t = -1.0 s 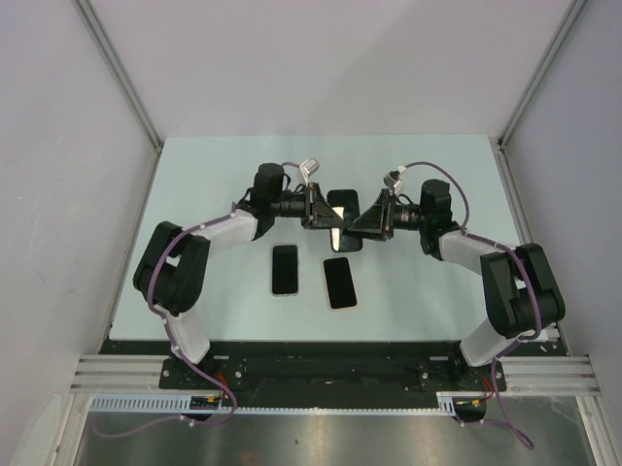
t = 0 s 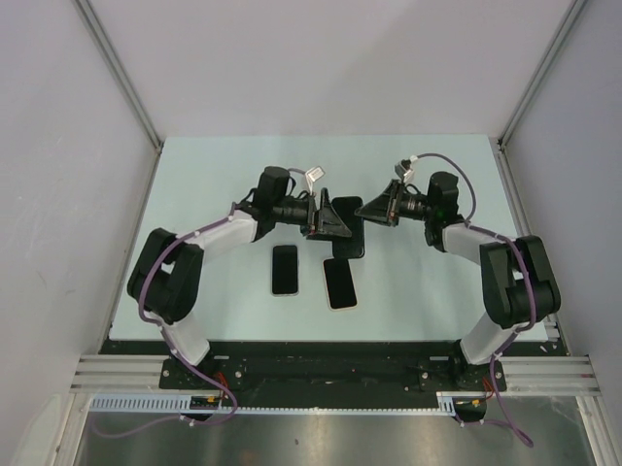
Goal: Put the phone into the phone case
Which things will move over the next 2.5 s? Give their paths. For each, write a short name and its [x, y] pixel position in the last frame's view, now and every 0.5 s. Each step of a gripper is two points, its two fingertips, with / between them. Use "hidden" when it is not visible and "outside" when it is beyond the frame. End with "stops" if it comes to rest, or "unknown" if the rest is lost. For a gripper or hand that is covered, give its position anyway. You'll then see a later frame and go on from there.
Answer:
phone in black case: [348, 227] [364, 248] [377, 273] [380, 276] stops
robot's left gripper: [339, 238]/[350, 233] [306, 231]/[328, 234] [283, 248]/[308, 254] [276, 240]/[302, 249] [268, 230]/[294, 242] [262, 228]/[288, 242]
robot's right gripper: [356, 212]/[356, 213] [384, 241]/[385, 241] [381, 259]/[383, 260] [385, 256]/[398, 262] [382, 237]/[407, 240] [394, 243]/[421, 246]

